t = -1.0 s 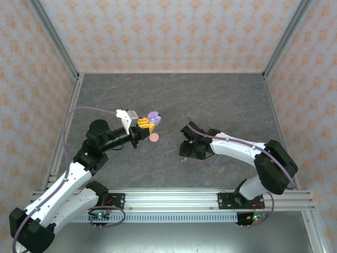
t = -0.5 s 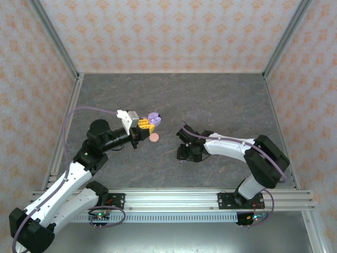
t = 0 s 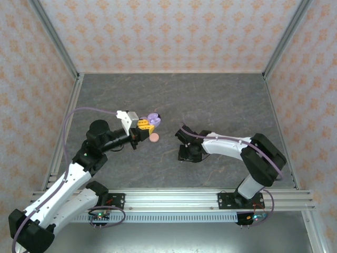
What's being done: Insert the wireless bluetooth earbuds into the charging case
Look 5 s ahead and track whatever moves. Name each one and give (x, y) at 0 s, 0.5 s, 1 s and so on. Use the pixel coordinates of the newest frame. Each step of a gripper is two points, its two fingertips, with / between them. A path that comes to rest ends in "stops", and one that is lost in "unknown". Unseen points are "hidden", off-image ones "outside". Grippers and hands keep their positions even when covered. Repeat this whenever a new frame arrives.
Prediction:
robot's left gripper: (152, 124)/(153, 126) (152, 124)/(153, 125) (153, 122)/(154, 124) (157, 122)/(158, 124) stops
robot's right gripper: (182, 158)/(188, 159) (184, 158)/(188, 159) (181, 135)/(185, 135) (172, 111)/(175, 110) (162, 111)/(166, 110) (161, 113)/(164, 112) (161, 114)/(164, 113) (161, 115)/(164, 114) (160, 115)/(165, 114) (165, 109)/(176, 106) (157, 117)/(163, 114)

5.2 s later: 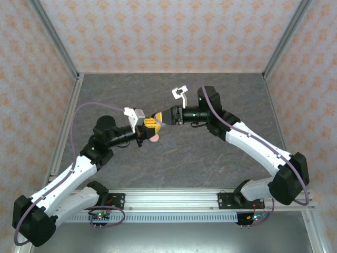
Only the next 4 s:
purple charging case: (161, 120) (161, 121) (163, 121) (166, 126) (170, 132) hidden (167, 130) stops
robot's left gripper: (159, 123)/(160, 125) (160, 123)/(160, 125) (160, 123)/(161, 125) (165, 126)/(166, 127) (168, 133)/(170, 134) (165, 135)/(171, 136) (151, 114)/(162, 117) (101, 117)/(120, 114) (97, 123)/(115, 121)
robot's right gripper: (157, 117)/(160, 115) (159, 117)/(162, 114) (169, 113)/(177, 110) (195, 107)/(212, 110) (197, 110)/(213, 113) (197, 111)/(214, 113) (214, 104)/(235, 107) (242, 120)/(262, 128) (233, 121)/(251, 127)

